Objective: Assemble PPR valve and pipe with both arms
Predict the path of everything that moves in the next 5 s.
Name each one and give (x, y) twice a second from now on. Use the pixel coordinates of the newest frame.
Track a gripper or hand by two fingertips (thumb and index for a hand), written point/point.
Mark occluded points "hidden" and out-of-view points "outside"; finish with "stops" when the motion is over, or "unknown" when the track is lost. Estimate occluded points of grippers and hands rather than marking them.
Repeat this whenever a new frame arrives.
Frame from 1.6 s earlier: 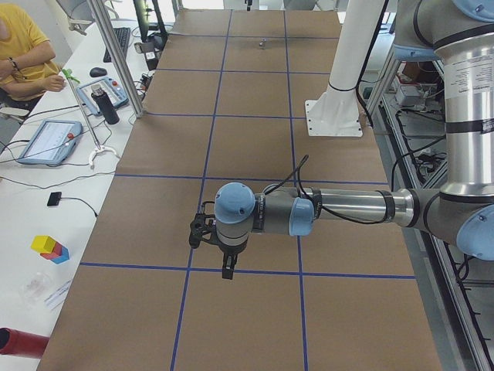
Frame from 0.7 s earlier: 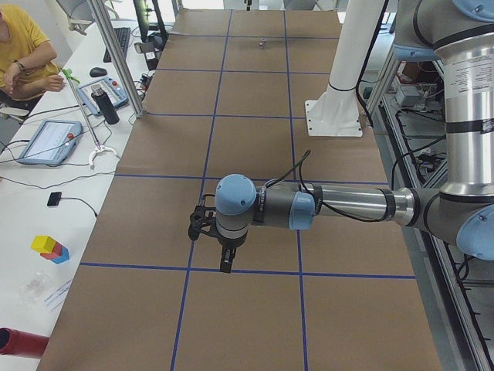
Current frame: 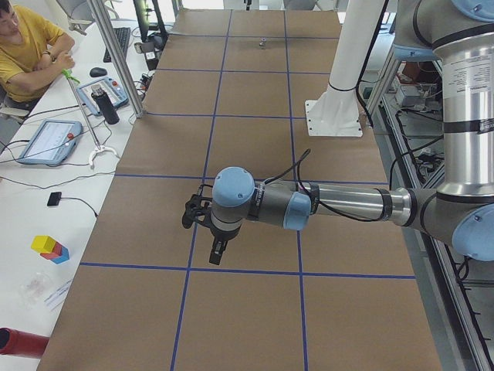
white PPR valve: hidden hidden (233, 200) (233, 200) (233, 200) (233, 200) (233, 200) (232, 197) (228, 183) (228, 164) (229, 141)
hand on the left: (68, 56)/(74, 61) (64, 55)/(71, 59) (61, 53)/(68, 58) outside outside outside (38, 105)/(40, 111) (38, 105)/(40, 110) (37, 103)/(40, 109) (40, 100)/(42, 106) (44, 96)/(47, 101)
hand on the right: (40, 61)/(36, 70) (45, 58)/(41, 65) (50, 55)/(46, 60) (58, 64)/(58, 69) (59, 72)/(63, 77) (54, 77)/(58, 82) (51, 80)/(54, 85) (51, 80)/(54, 85) (51, 80)/(54, 85) (53, 77)/(56, 82) (56, 72)/(58, 78)
robot's left gripper: (214, 257)/(224, 230) (200, 237)/(211, 212) (204, 214)/(215, 191) (212, 208)/(223, 189) (222, 201)/(232, 184) (226, 204)/(235, 188) (228, 206)/(236, 192) (230, 202)/(235, 194) (229, 189)/(232, 180) (223, 170)/(222, 162) (235, 134)/(232, 128)

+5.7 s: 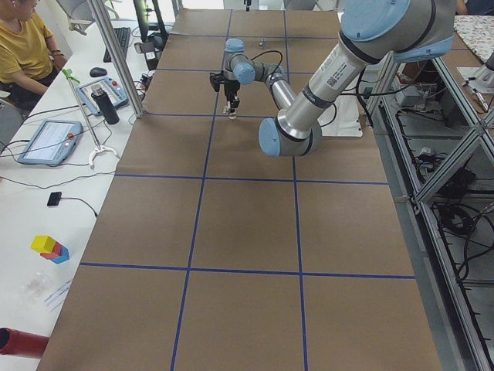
hand on the right: (59, 65)/(62, 71) (68, 54)/(71, 59) (76, 44)/(80, 48) (81, 37)/(86, 41) (79, 41)/(83, 45) (78, 43)/(82, 47) stops
robot's left gripper: (232, 113)/(229, 107) (234, 110)/(231, 105) (236, 111)/(234, 106) (238, 112)/(235, 105) (239, 110)/(235, 99) (238, 107)/(236, 96) (226, 125)/(231, 113) (198, 164)/(211, 150) (190, 220)/(207, 200) (196, 235)/(212, 213) (197, 236)/(213, 215)
robot's right gripper: (247, 14)/(245, 8) (247, 14)/(245, 8) (247, 14)/(245, 8) (247, 14)/(245, 8) (247, 14)/(245, 8) (247, 14)/(245, 8) (247, 16)/(244, 10) (248, 23)/(246, 17) (257, 31)/(254, 25) (264, 35)/(260, 29) (264, 43)/(259, 37)

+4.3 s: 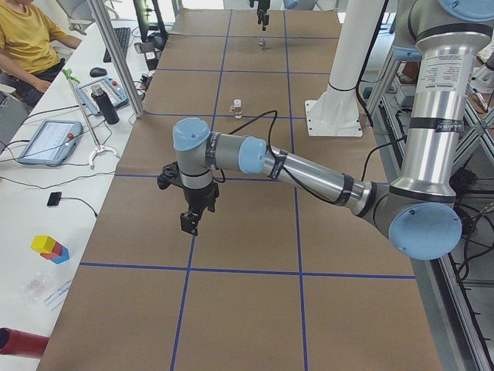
small metal pipe fitting: (262, 43) (262, 43) (262, 43) (262, 43) (262, 43) (259, 45) (253, 48) (247, 52) (238, 60) (230, 69) (228, 78)
hand on the left: (49, 83)/(51, 90) (49, 84)/(51, 90) (45, 81)/(48, 86) (14, 41)/(21, 39) (8, 23)/(14, 13) (11, 22)/(15, 10) (12, 27)/(18, 15) (17, 35)/(22, 25) (28, 58)/(33, 53) (40, 80)/(44, 82) (46, 91)/(49, 95)
hand on the right: (79, 42)/(83, 45) (78, 43)/(81, 47) (76, 45)/(79, 50) (68, 57)/(70, 62) (66, 59)/(68, 64) (68, 57)/(70, 62) (71, 53)/(74, 58) (73, 51)/(76, 55) (73, 51)/(76, 55) (73, 51)/(76, 55) outside
robot's left gripper: (194, 233)/(211, 212) (197, 236)/(213, 215) (197, 237)/(213, 215) (198, 241)/(214, 219) (199, 242)/(214, 220) (199, 242)/(214, 220) (199, 242)/(214, 220) (211, 251)/(224, 228) (227, 269)/(235, 242) stops
robot's right gripper: (263, 33)/(259, 27) (264, 40)/(260, 34) (264, 45)/(260, 39) (264, 47)/(260, 42) (264, 47)/(261, 43) (263, 47)/(261, 45) (259, 48)/(258, 46) (244, 52)/(243, 50) (229, 51)/(229, 49) (227, 65)/(227, 63) (230, 82)/(231, 79)

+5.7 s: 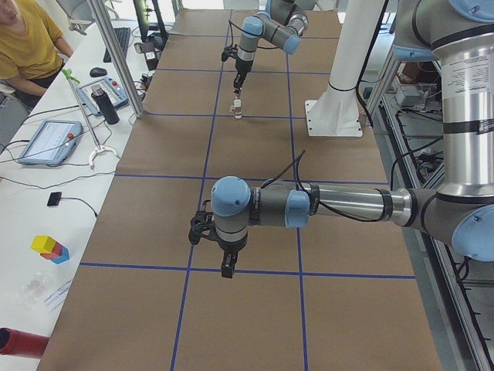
hand on the left: (46, 91)/(49, 95) (46, 91)/(49, 95) (46, 91)/(49, 95) (46, 91)/(49, 95) (46, 91)/(49, 95) (46, 91)/(49, 95) (46, 91)/(49, 95) (46, 91)/(49, 95) (46, 91)/(49, 95) (47, 88)/(51, 91) (49, 83)/(54, 84)
robot's right gripper: (236, 94)/(238, 91) (235, 95)/(237, 92) (234, 97)/(235, 94) (234, 98)/(235, 95) (234, 98)/(236, 95) (235, 98)/(236, 95) (236, 99)/(237, 96) (236, 99)/(238, 96) (235, 100)/(239, 94) (233, 98)/(238, 88) (219, 76)/(223, 67)

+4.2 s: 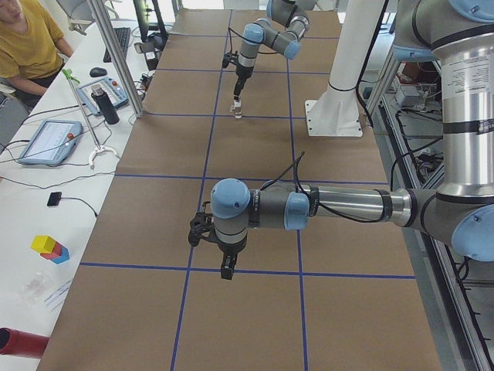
hand on the left: (46, 91)/(49, 95) (48, 86)/(52, 88) (50, 81)/(55, 81) (45, 69)/(51, 66) (23, 39)/(28, 29) (9, 21)/(15, 7) (9, 22)/(16, 8) (12, 26)/(18, 13) (14, 29)/(21, 17) (14, 29)/(20, 17) (14, 25)/(16, 12)
robot's left gripper: (230, 274)/(236, 246) (230, 275)/(237, 247) (232, 278)/(238, 249) (234, 279)/(239, 251) (234, 275)/(240, 247) (240, 276)/(245, 248) stops
robot's right gripper: (235, 101)/(240, 91) (228, 92)/(233, 82) (216, 61)/(219, 53) (216, 33)/(214, 24) (229, 19)/(226, 12) (245, 18)/(241, 11) (249, 11)/(247, 4) stops

